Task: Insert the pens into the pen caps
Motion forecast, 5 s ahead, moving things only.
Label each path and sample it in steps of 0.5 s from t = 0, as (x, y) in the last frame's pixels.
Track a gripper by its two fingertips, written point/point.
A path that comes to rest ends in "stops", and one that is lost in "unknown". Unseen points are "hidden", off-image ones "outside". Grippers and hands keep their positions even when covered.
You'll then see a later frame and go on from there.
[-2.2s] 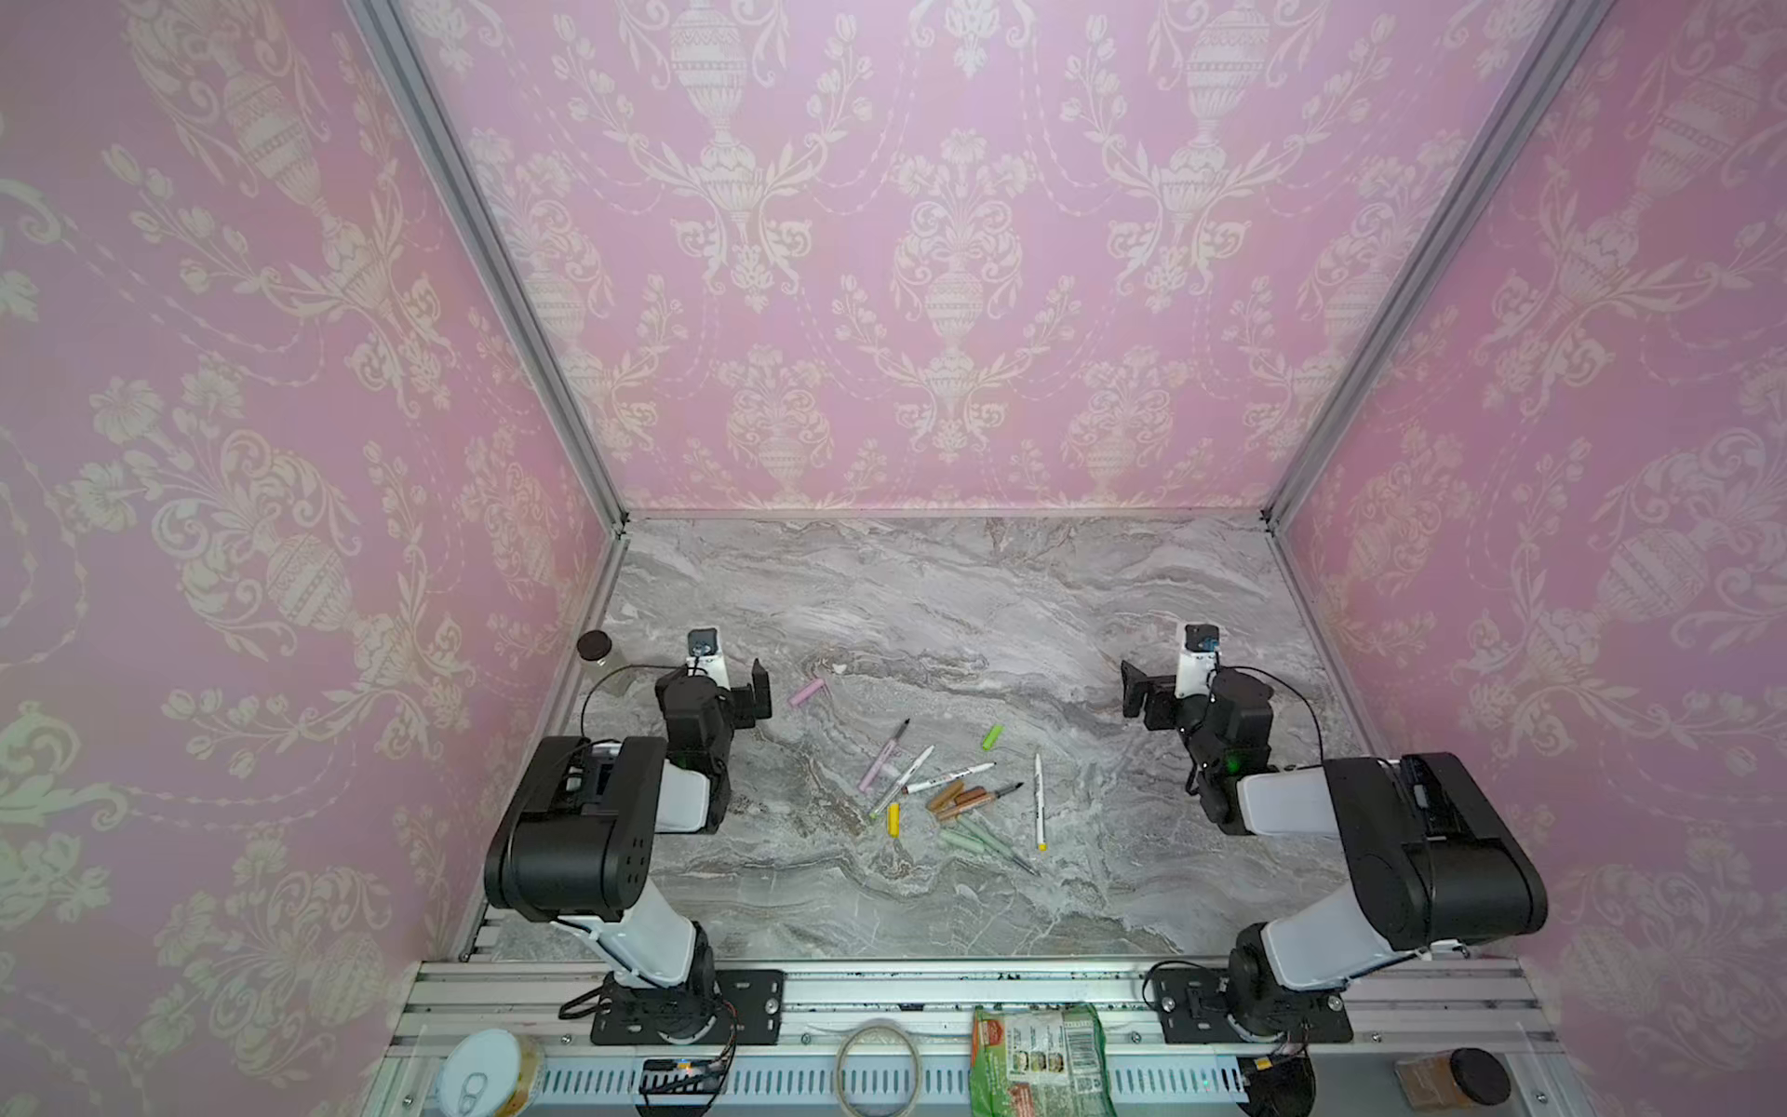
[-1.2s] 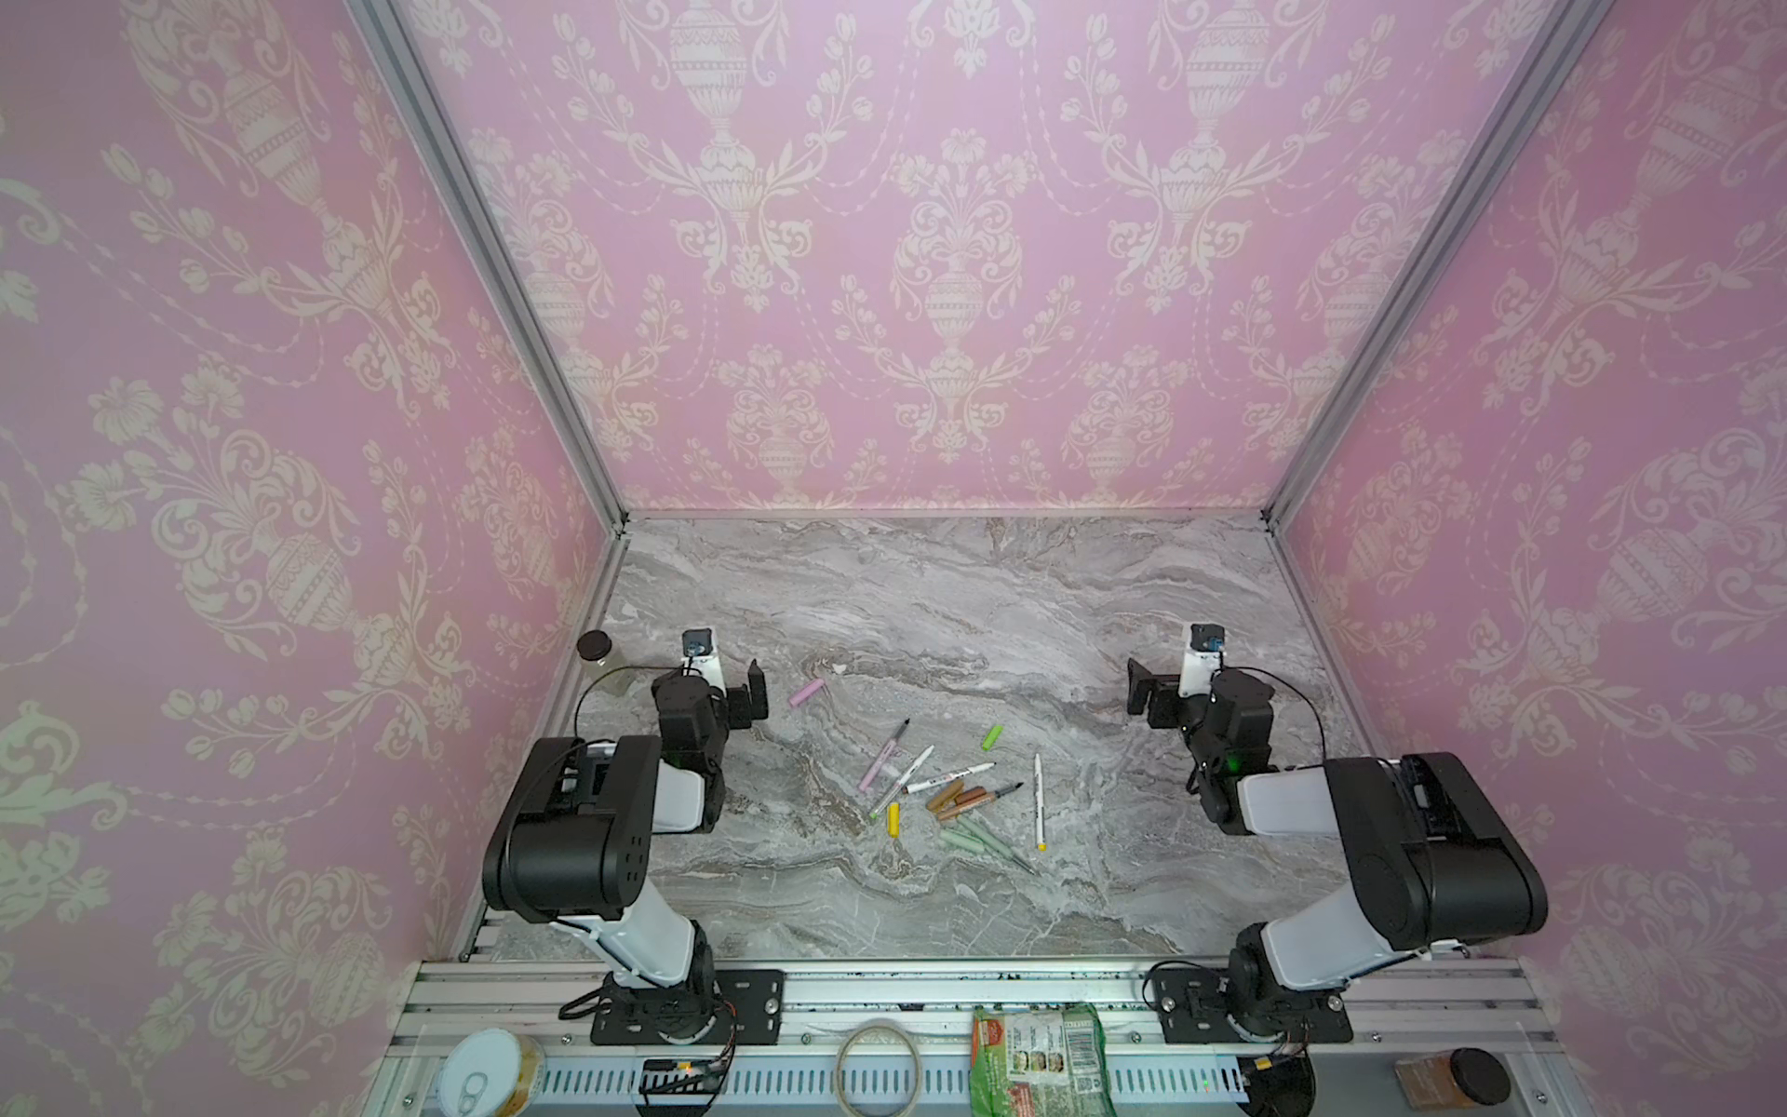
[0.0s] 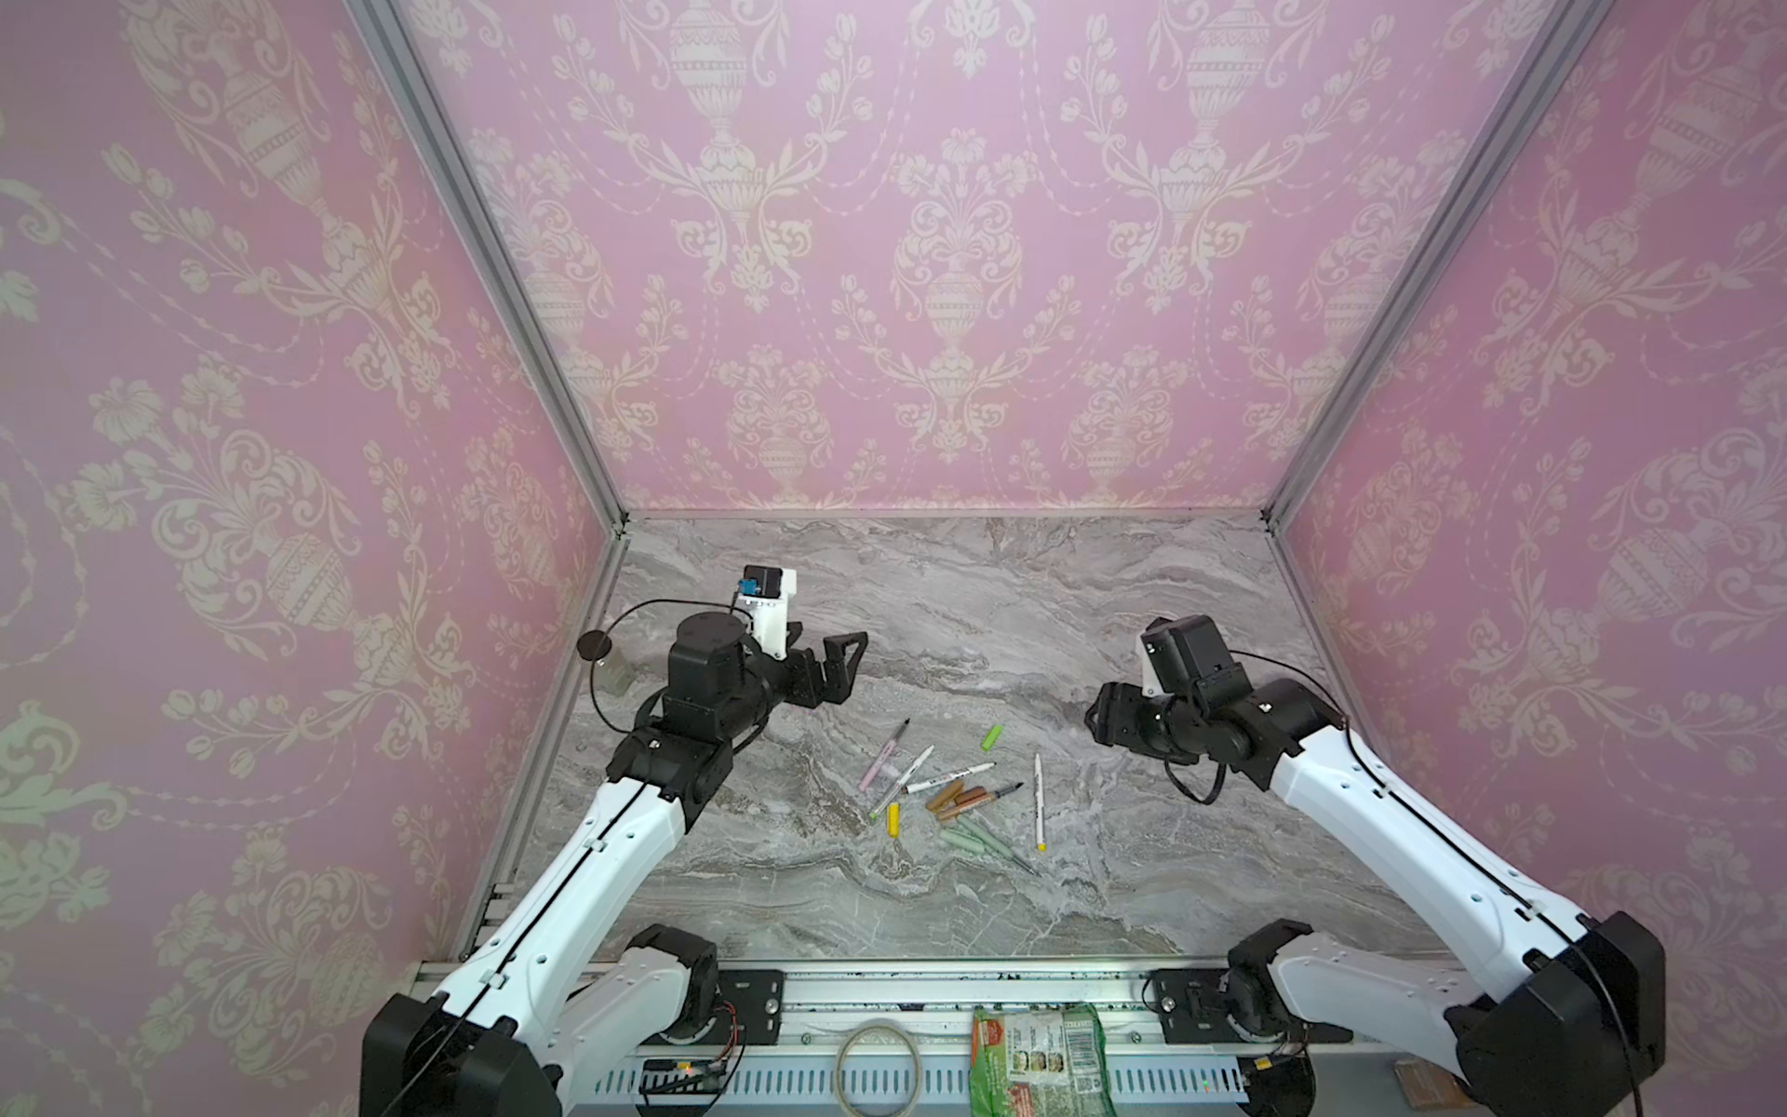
white pen with yellow tip: (1039, 799) (1039, 799) (1039, 799) (1041, 799) (1045, 729) (1046, 652) (1025, 645) (1028, 651) (1006, 640) (900, 636) (778, 657)
robot's left gripper: (802, 629)/(866, 640) (897, 676)/(948, 736) (925, 747)/(958, 826) (929, 755)/(961, 835) (941, 726)/(991, 789) (1004, 707)/(1039, 736) (1023, 703)/(1049, 715) (1025, 681)/(1039, 686) (1031, 680)/(1035, 682) (912, 657)/(919, 658) (764, 699)/(774, 699)
robot's right gripper: (1087, 718)/(1132, 730) (1041, 795)/(1082, 798) (1024, 788)/(1055, 790) (1037, 783)/(1042, 784) (1062, 687)/(1066, 689) (1044, 627)/(1048, 628) (1024, 624)/(1027, 624) (1026, 628)/(1029, 629) (1026, 627)/(1029, 627) (991, 644)/(1023, 647) (905, 792)/(936, 785)

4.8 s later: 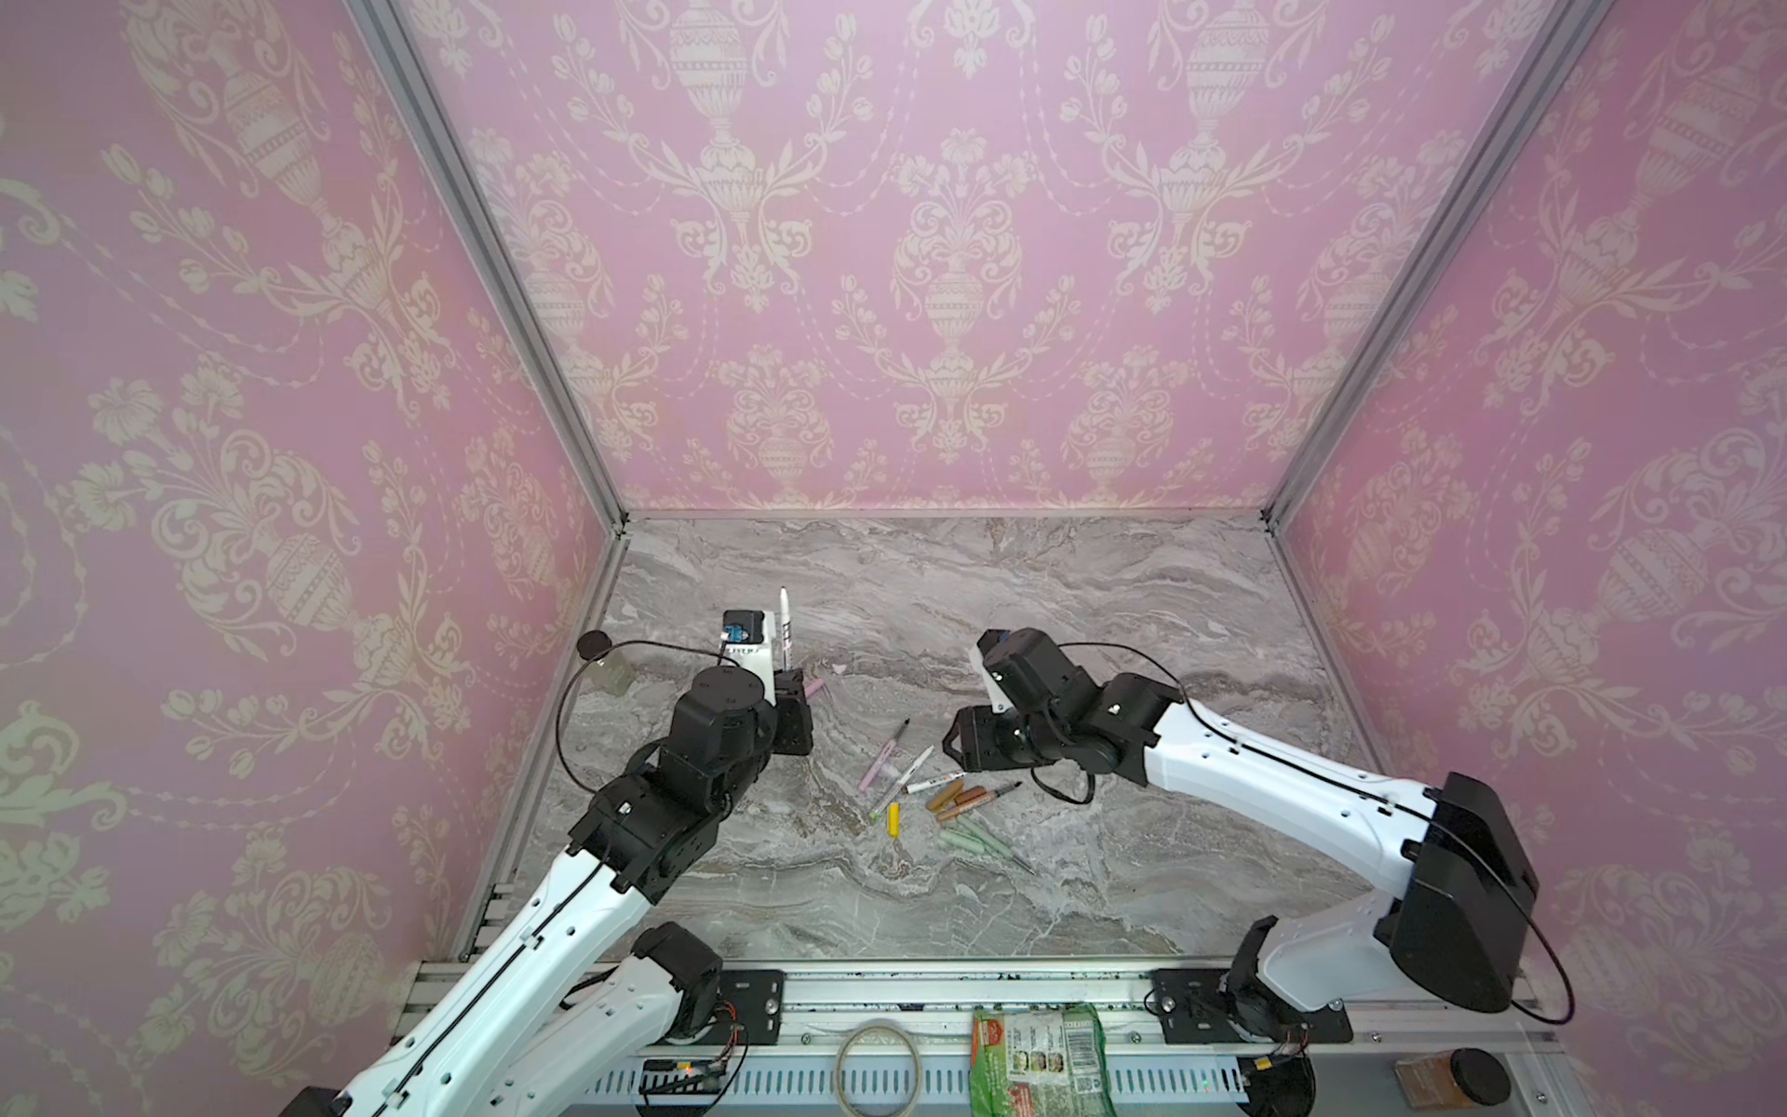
white pen with yellow tip: (787, 648) (765, 672) (743, 695) (743, 693) (746, 693) (746, 692) (746, 690) (751, 690) (813, 693) (891, 707) (935, 720)
yellow pen cap: (893, 818) (892, 818) (891, 818) (888, 815) (882, 813) hidden hidden hidden hidden (1002, 651) (980, 637)
robot's left gripper: (792, 675)/(801, 676) (747, 725)/(757, 726) (748, 725)/(757, 725) (749, 724)/(758, 724) (749, 724)/(759, 725) (749, 724)/(759, 724) (750, 721)/(759, 722) (757, 720)/(766, 720) (818, 728)/(826, 729) (895, 743)/(901, 744) (939, 754)/(945, 756)
robot's right gripper: (945, 745)/(978, 743) (892, 814)/(919, 807) (890, 822)/(913, 817) (880, 816)/(903, 811) (867, 803)/(892, 797) (876, 811)/(893, 807) (886, 808)/(892, 806) (890, 804)/(896, 802) (921, 710)/(927, 710) (999, 651)/(1004, 653) (976, 636)/(980, 639)

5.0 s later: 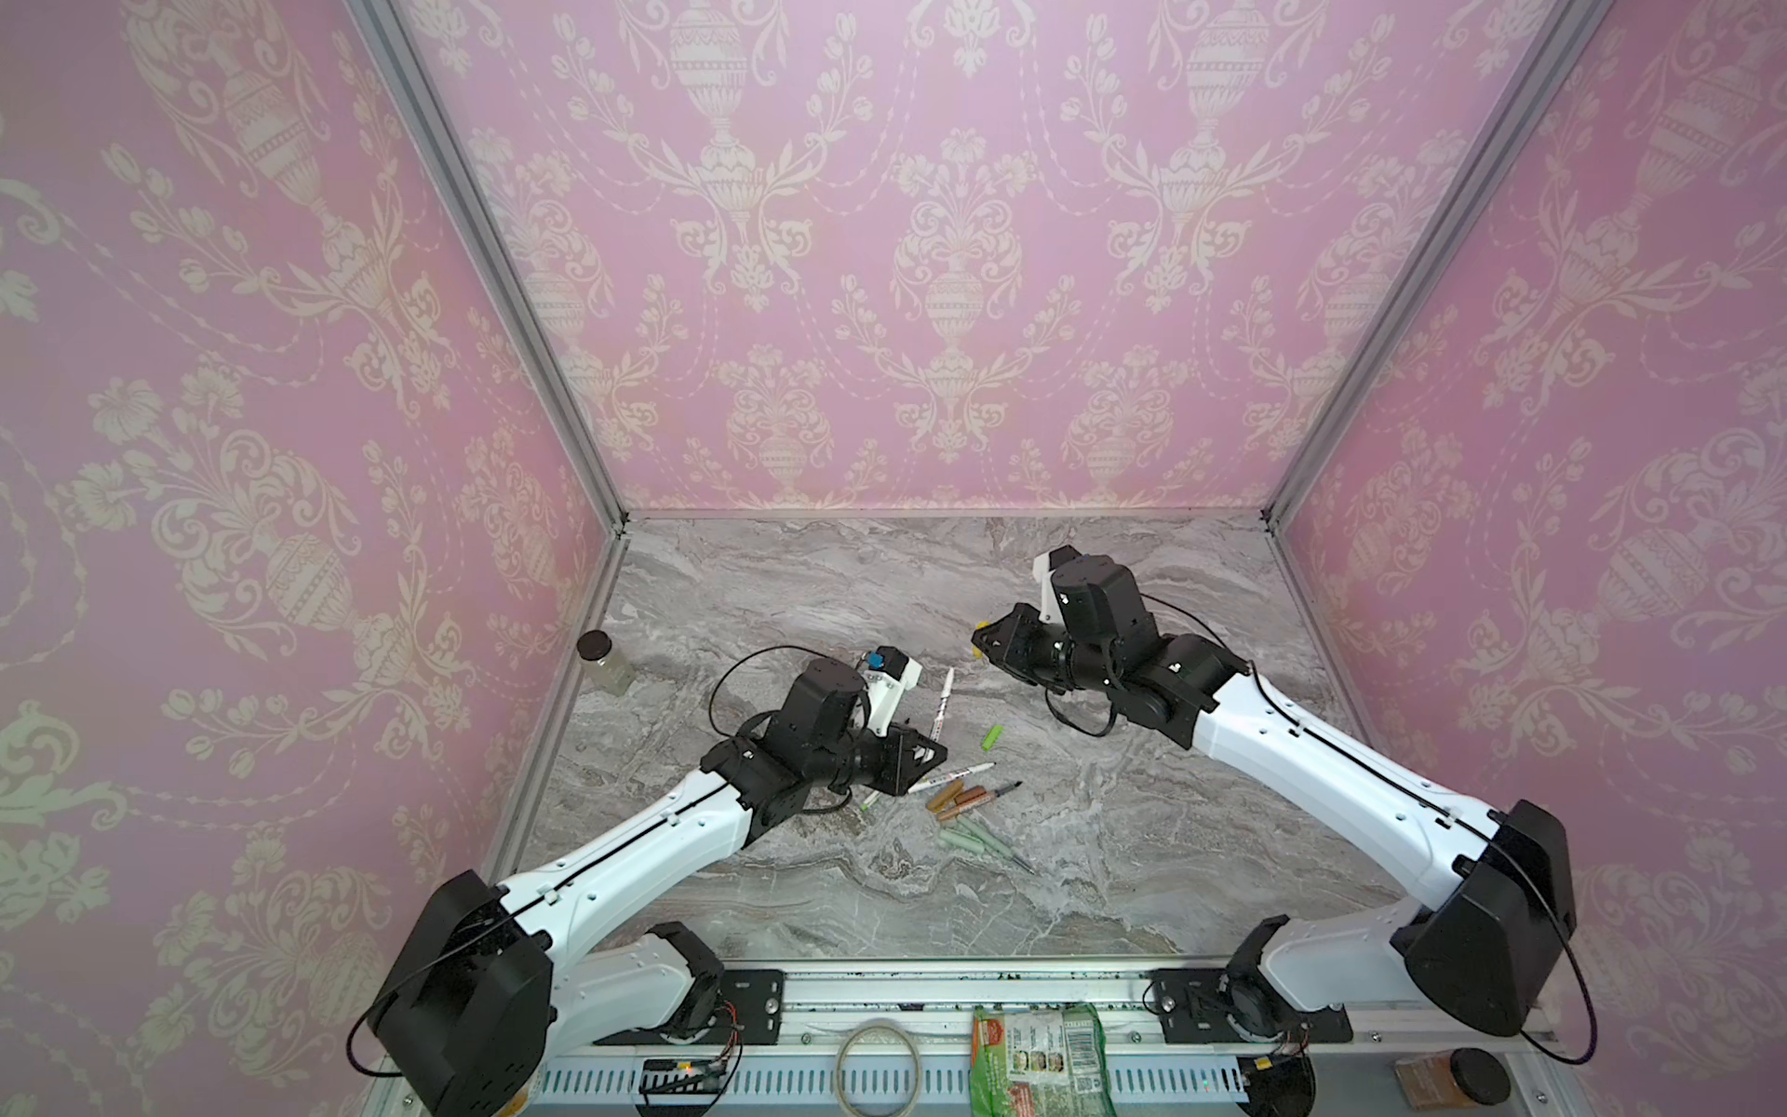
white pen with yellow tip: (935, 720) (941, 723) (941, 723) (941, 723) (935, 720) (934, 716) (938, 708) (938, 701) (940, 684) (944, 662) (954, 647)
yellow pen cap: (980, 637) (963, 653) (960, 652) (956, 651) (949, 657) (948, 660) (952, 652) (954, 647) (955, 631) (955, 609) (963, 594)
robot's left gripper: (939, 754)/(945, 756) (944, 758)/(950, 760) (944, 758)/(950, 760) (943, 756)/(948, 757) (938, 752)/(944, 754) (940, 744)/(946, 745) (944, 729)/(950, 731) (944, 721)/(950, 722) (953, 678)/(959, 680) stops
robot's right gripper: (976, 636)/(980, 639) (961, 652)/(966, 654) (961, 652)/(965, 655) (953, 649)/(957, 652) (948, 659)/(952, 661) (942, 667)/(947, 668) (946, 659)/(951, 661) (947, 656)/(951, 658) (956, 617)/(977, 625) (963, 640)/(990, 647) (949, 641)/(968, 646)

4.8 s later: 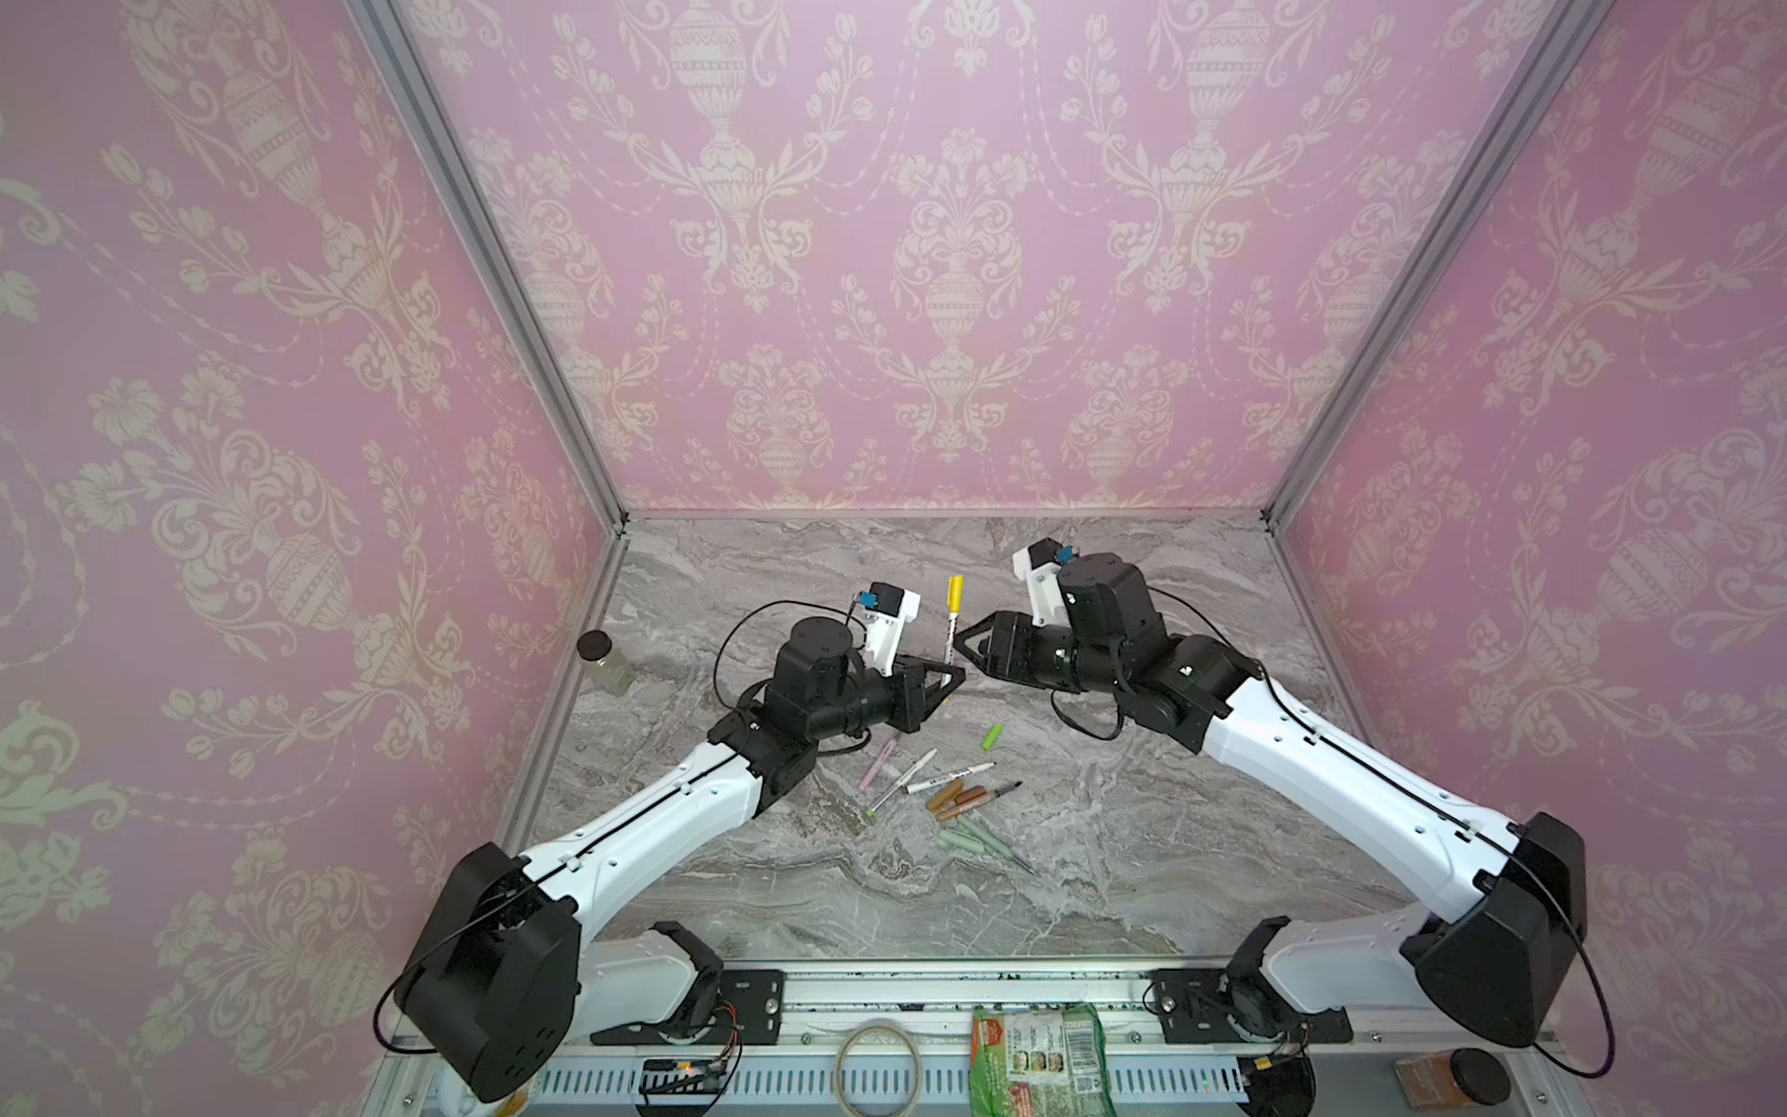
white pen with yellow tip: (947, 648) (966, 645) (984, 642) (1013, 650) (1064, 691) (1054, 695) stops
yellow pen cap: (955, 595) (974, 593) (993, 591) (1008, 589) hidden hidden hidden hidden hidden hidden hidden
robot's left gripper: (958, 674)/(963, 676) (964, 679)/(969, 680) (963, 679)/(975, 682) (912, 678)/(957, 698) (880, 667)/(937, 695) (875, 671)/(933, 698) (873, 672)/(931, 698) (872, 673)/(931, 698) (873, 660)/(932, 685) (853, 645)/(914, 675) (886, 698)/(933, 756)
robot's right gripper: (955, 640)/(978, 646) (952, 640)/(956, 641) (956, 639)/(961, 640) (1017, 638)/(1022, 639) (1057, 692)/(1062, 692) (1050, 690)/(1055, 690) (1050, 690)/(1054, 690) (1047, 688)/(1053, 688) (1042, 687)/(1059, 688) (1007, 693)/(1038, 691) (999, 812)/(1032, 807)

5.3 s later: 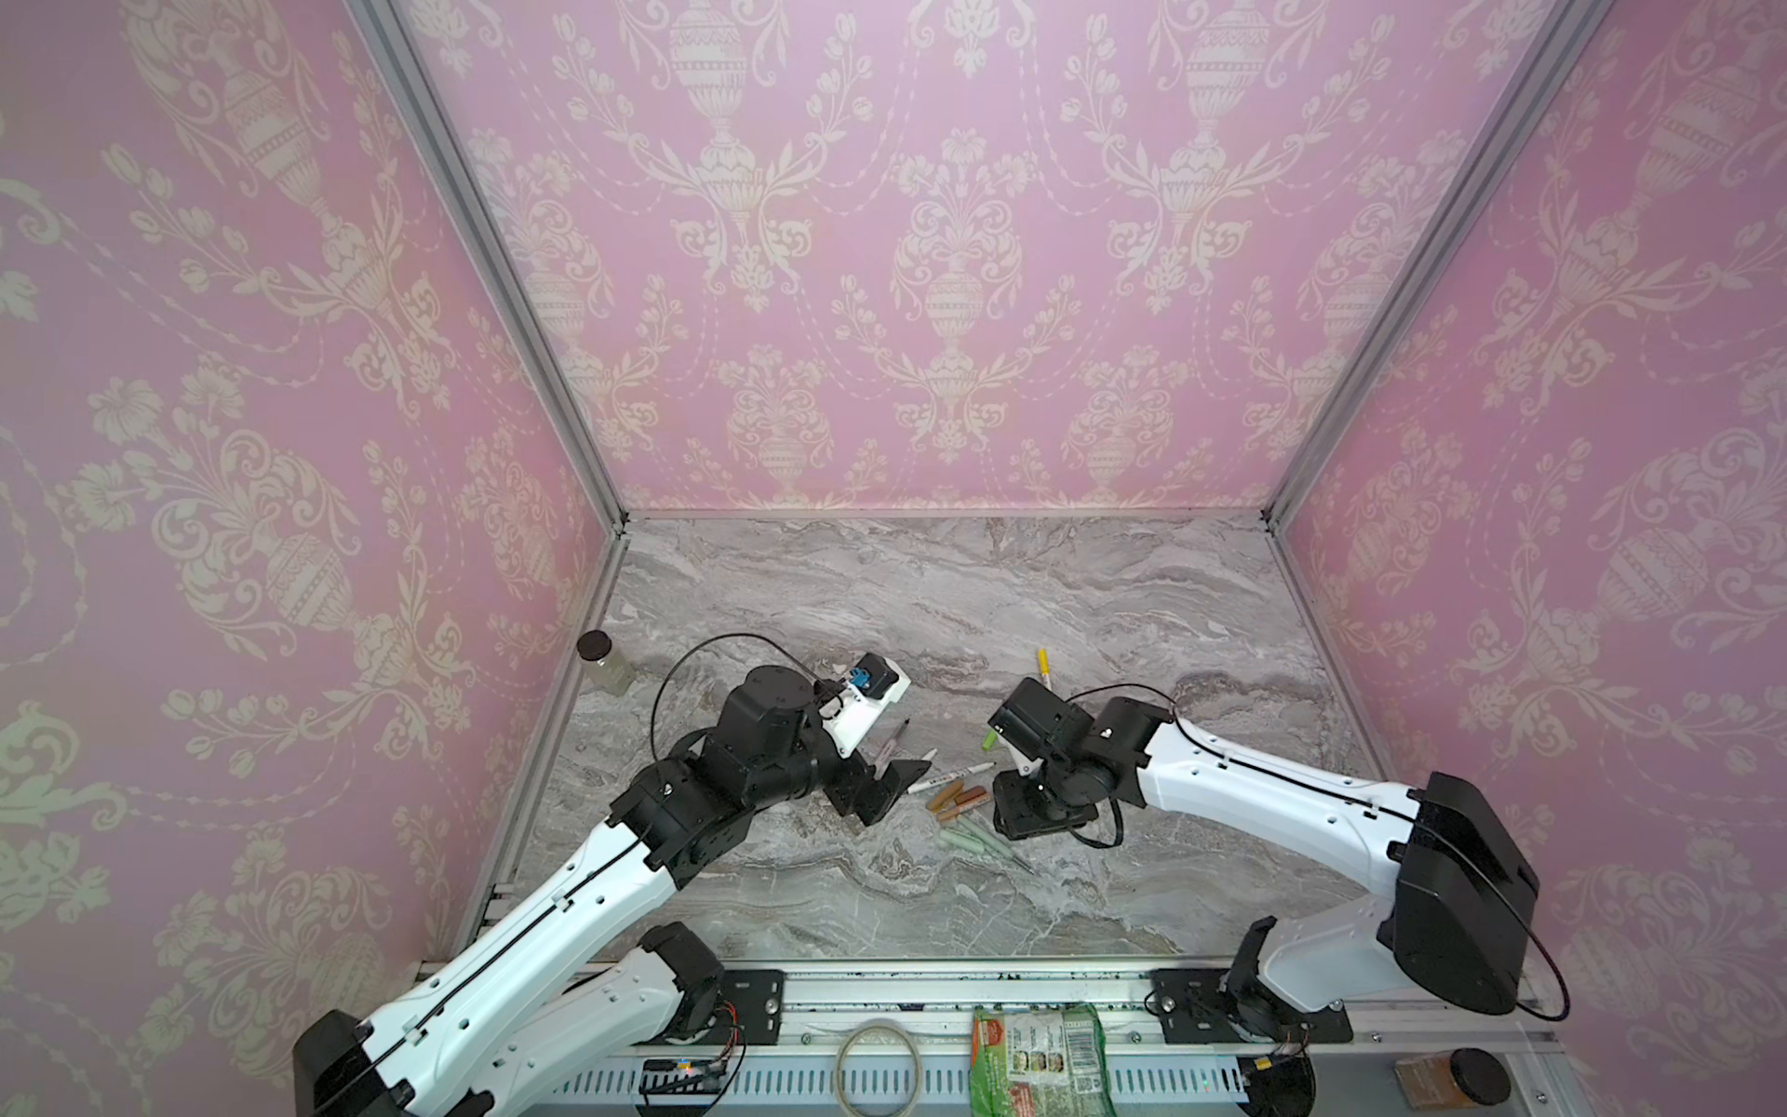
pink pen: (885, 751) (885, 751) (883, 753) (879, 755) (872, 755) (869, 734) (896, 671) (908, 647) stops
robot's left gripper: (878, 707)/(926, 766) (784, 705)/(854, 743) (752, 717)/(828, 736) (755, 717)/(832, 736) (762, 715)/(838, 734) (776, 717)/(850, 738) (826, 717)/(892, 738) (887, 706)/(931, 713) (902, 696)/(931, 696) (908, 695)/(927, 695) (915, 686)/(924, 686)
robot's right gripper: (997, 824)/(1028, 819) (888, 742)/(919, 742) (872, 759)/(902, 757) (872, 756)/(895, 753) (864, 750)/(876, 750) (853, 739)/(859, 739) (896, 639)/(901, 640) (907, 641)/(912, 642) (902, 646)/(907, 646) stops

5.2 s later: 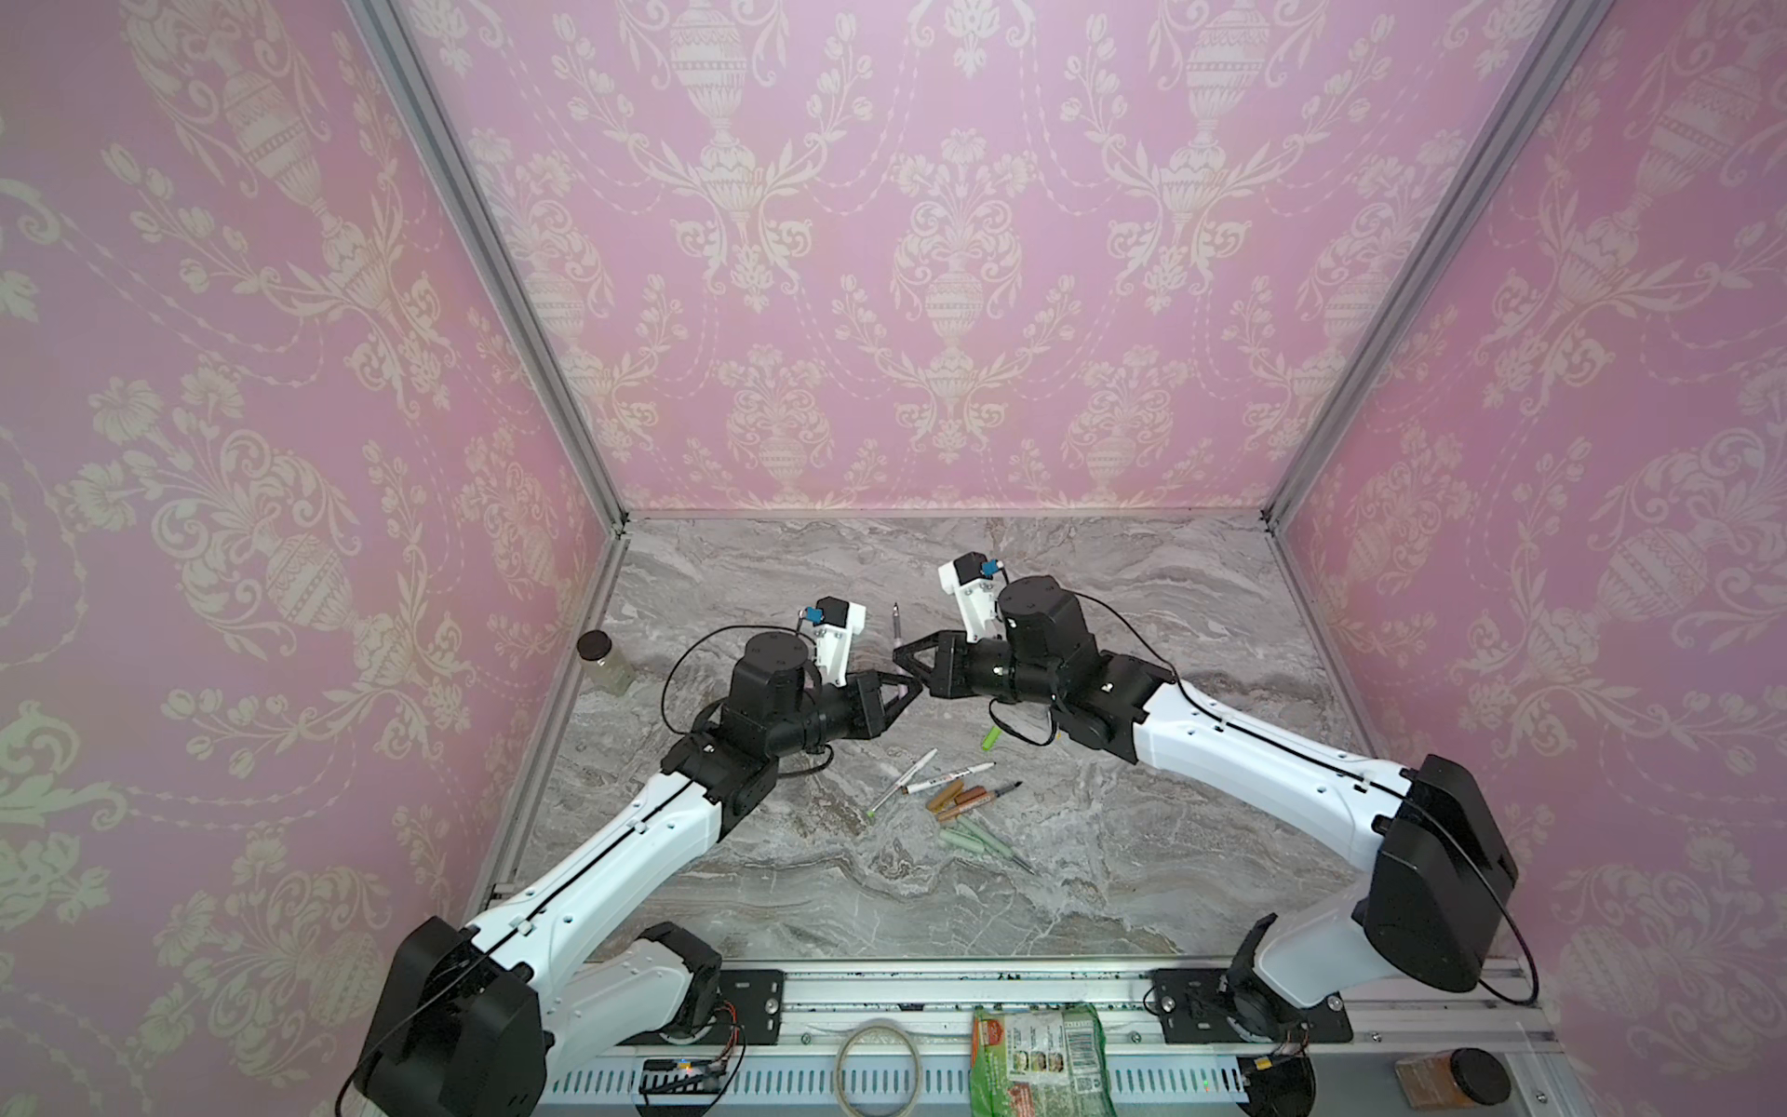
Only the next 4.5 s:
pink pen: (899, 651) (830, 656) (744, 665) (704, 679) (701, 681) (704, 676) (704, 673) (721, 673) (770, 673) (852, 688)
robot's left gripper: (915, 687)/(921, 686) (879, 684)/(886, 683) (746, 698)/(755, 696) (713, 709)/(723, 707) (713, 708)/(722, 706) (711, 702)/(721, 700) (713, 698)/(723, 696) (709, 699)/(720, 697) (764, 705)/(774, 704) (864, 719)/(871, 721)
robot's right gripper: (896, 654)/(900, 654) (886, 657)/(898, 656) (827, 640)/(869, 641) (786, 709)/(837, 700) (789, 691)/(835, 689) (807, 683)/(838, 682) (824, 688)/(833, 687) (833, 706)/(841, 705) (850, 668)/(857, 668) (943, 605)/(949, 607)

